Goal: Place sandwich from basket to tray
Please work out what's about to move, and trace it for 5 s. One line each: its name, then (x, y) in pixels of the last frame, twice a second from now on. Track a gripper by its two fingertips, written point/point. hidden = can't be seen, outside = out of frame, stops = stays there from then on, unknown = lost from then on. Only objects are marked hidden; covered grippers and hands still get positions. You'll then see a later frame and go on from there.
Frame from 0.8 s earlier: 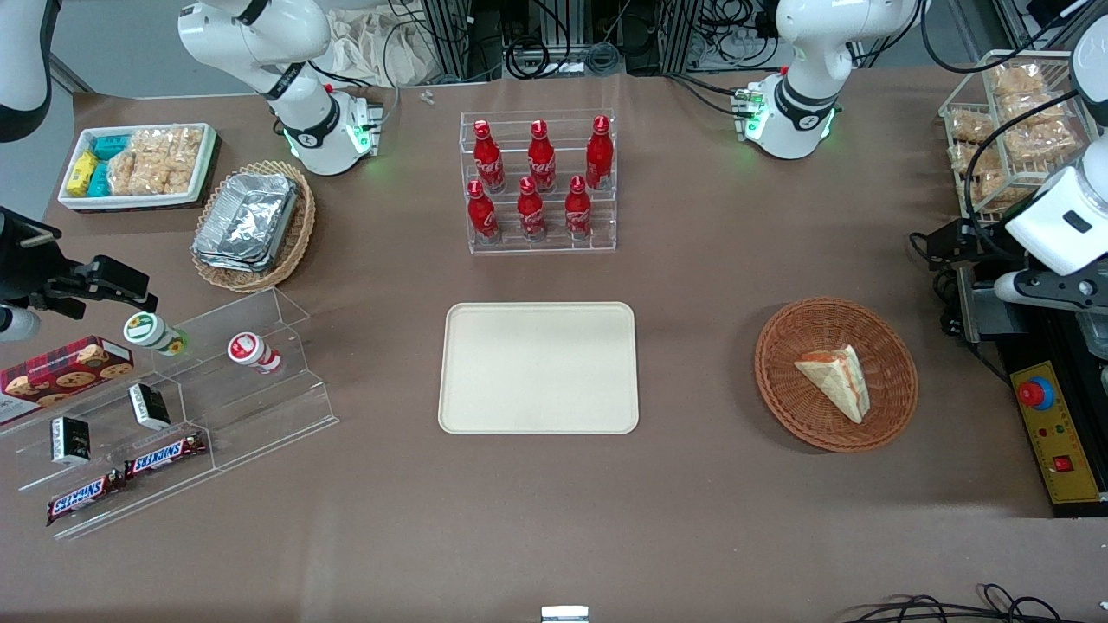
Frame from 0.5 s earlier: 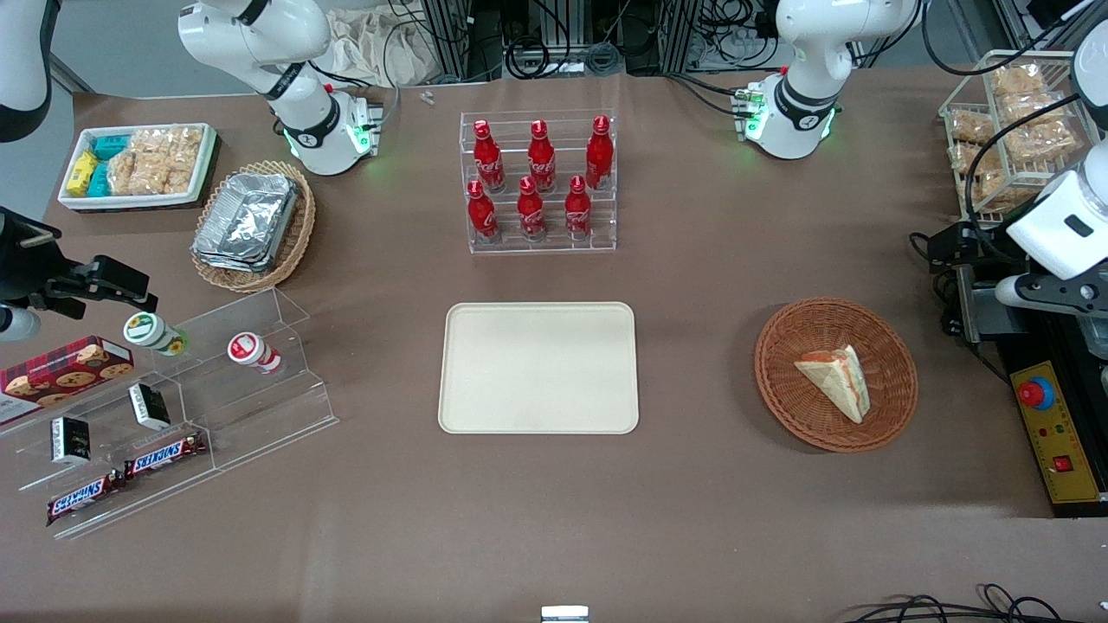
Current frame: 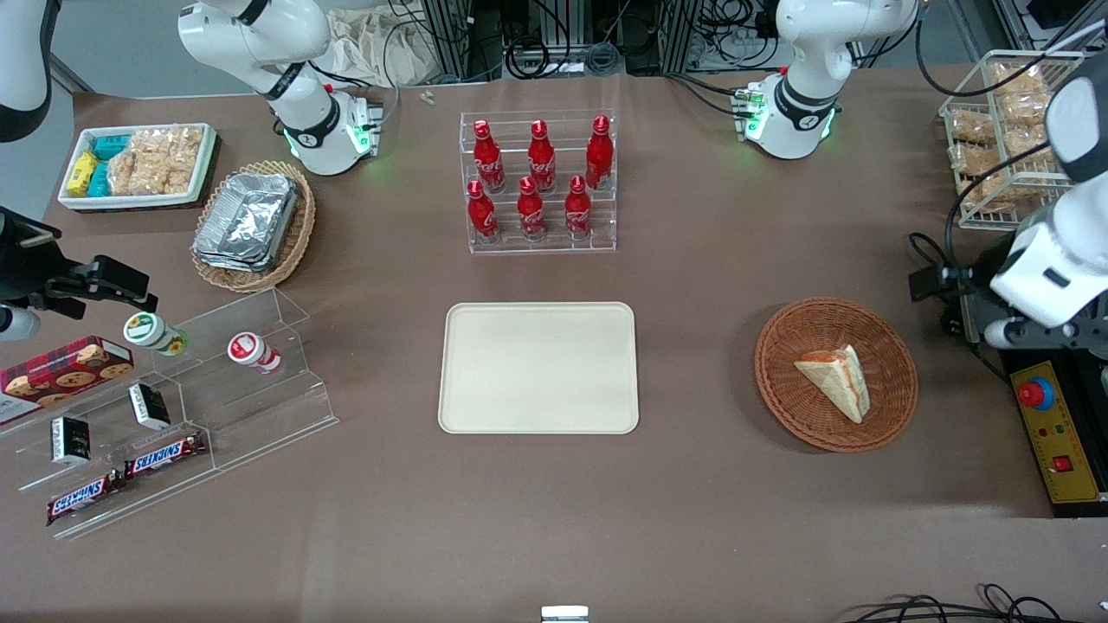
wrapped triangular sandwich: (838, 379) (838, 379) (838, 379) (838, 379) (838, 379) (838, 379) (814, 355) (789, 332) (748, 319) hidden hidden
gripper: (915, 303)/(982, 302) (873, 356)/(924, 336) (851, 382)/(890, 351) (838, 378)/(876, 348) (828, 376)/(864, 347) (830, 385)/(847, 368) (831, 381)/(843, 370) (883, 340)/(892, 333) (742, 303)/(754, 299) (627, 346)/(637, 344) (605, 364)/(614, 363)

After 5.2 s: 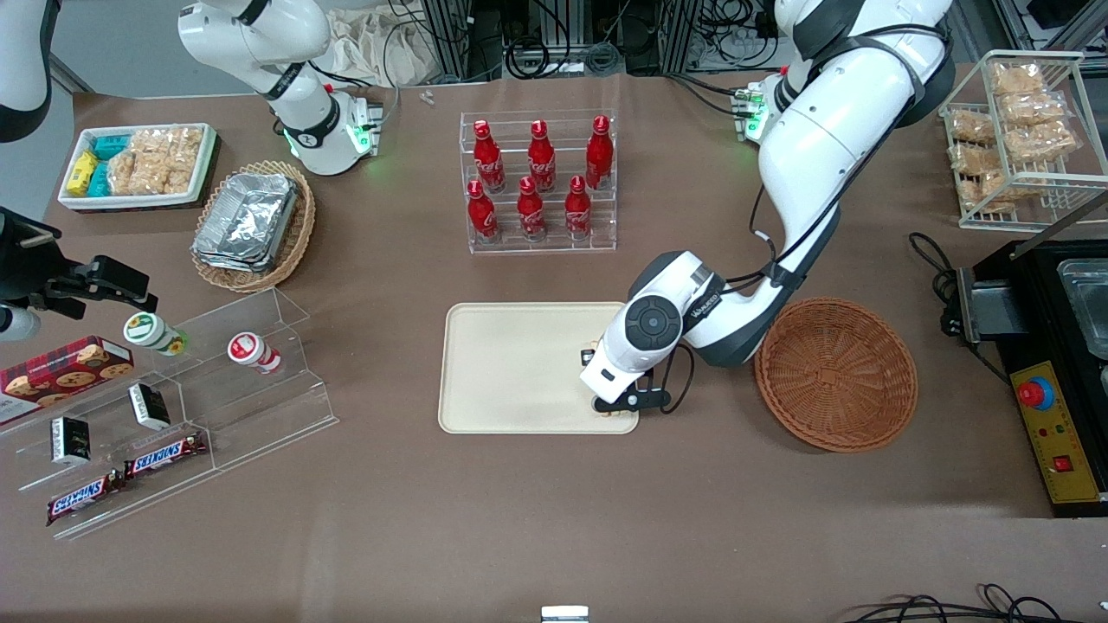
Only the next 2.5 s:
gripper: (606, 368)/(615, 367) (597, 370)/(631, 366) (655, 385)/(708, 370) (823, 348)/(884, 333) (851, 303)/(914, 297) (865, 272)/(931, 274)

